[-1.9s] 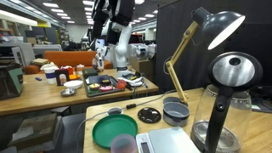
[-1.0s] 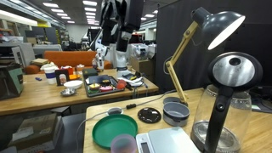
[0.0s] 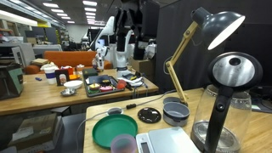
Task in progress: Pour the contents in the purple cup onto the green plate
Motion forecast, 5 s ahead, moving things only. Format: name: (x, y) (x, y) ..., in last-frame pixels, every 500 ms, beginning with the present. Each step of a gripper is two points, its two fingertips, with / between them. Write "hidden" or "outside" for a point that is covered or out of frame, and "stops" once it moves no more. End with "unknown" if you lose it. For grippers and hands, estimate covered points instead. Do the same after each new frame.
black robot gripper: (120, 51)/(138, 60) (124, 63)/(140, 74) (127, 74)/(143, 89) (130, 85)/(146, 103) (135, 102)/(151, 122) (136, 112)/(152, 135) (134, 117)/(150, 142) (132, 122)/(147, 147) (129, 126)/(144, 151) (121, 134)/(138, 151) (112, 135)/(130, 151)

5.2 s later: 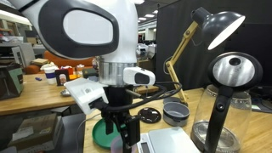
black robot gripper: (109, 134)/(127, 151) (111, 139)/(129, 151) (112, 144)/(131, 151) (117, 147)/(137, 151) (119, 147)/(139, 151) (121, 144)/(141, 151) (122, 141)/(142, 151) (122, 142)/(142, 151) (124, 141)/(144, 151) (125, 139)/(145, 151) (124, 138)/(146, 151)

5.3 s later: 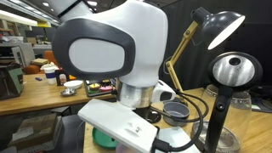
purple translucent cup: (128, 148) (128, 148) (128, 148) (128, 147) (128, 146) (128, 145) (130, 134) (134, 120) (138, 106) (145, 110) (141, 116)
dark beans: hidden hidden (130, 151) (129, 151) (129, 151) (129, 151) (132, 140) (137, 127) (141, 114) (149, 117) (145, 123)
black robot gripper: (124, 137)/(146, 151) (120, 140)/(144, 151) (121, 139)/(143, 151) (122, 138)/(143, 151) (123, 136)/(141, 151) (124, 135)/(140, 151) (127, 124)/(142, 139) (131, 110)/(144, 122) (135, 96)/(146, 105) (142, 101)/(152, 110) (138, 107)/(147, 117)

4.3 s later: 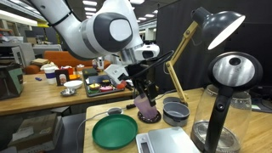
purple translucent cup: (146, 107) (143, 115) (137, 117) (135, 117) (136, 117) (146, 104) (137, 114) (131, 123) stops
dark beans: (150, 114) (147, 122) (141, 124) (139, 124) (139, 124) (151, 111) (142, 121) (135, 130) (135, 129) (136, 129) (137, 132)
black robot gripper: (143, 98)/(153, 106) (140, 106)/(150, 116) (135, 108)/(143, 118) (133, 108)/(140, 119) (134, 108)/(140, 119) (144, 95)/(150, 105) (136, 104)/(139, 116) (130, 111)/(129, 126) (130, 109)/(127, 123) (132, 109)/(126, 123) (133, 109)/(125, 122)

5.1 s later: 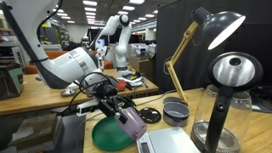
purple translucent cup: (132, 123) (132, 123) (133, 122) (133, 122) (129, 127) (123, 119) (120, 113) (119, 112) (120, 109) (129, 92) (132, 89)
green plate: (114, 132) (114, 132) (114, 132) (114, 132) (114, 132) (112, 131) (110, 129) (102, 128) stops
dark beans: (137, 132) (137, 131) (137, 130) (137, 130) (133, 137) (120, 133) (108, 130) (101, 127) stops
black robot gripper: (133, 108)/(125, 122) (134, 108)/(125, 120) (134, 107)/(125, 118) (134, 107)/(125, 118) (131, 112)/(120, 123) (127, 109)/(113, 115) (125, 105)/(110, 108) (125, 103)/(109, 108) (125, 100)/(109, 108) (131, 83)/(120, 92) (132, 80)/(124, 90)

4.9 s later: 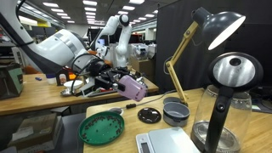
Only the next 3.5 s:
purple translucent cup: (132, 88) (132, 90) (126, 107) (122, 119) (123, 120) (121, 125) (119, 135) (118, 142)
black robot gripper: (132, 79)/(124, 89) (133, 80)/(125, 92) (129, 96)/(118, 110) (128, 107)/(115, 124) (129, 107)/(117, 126) (129, 112)/(115, 133) (130, 124)/(112, 144) (130, 132)/(110, 151)

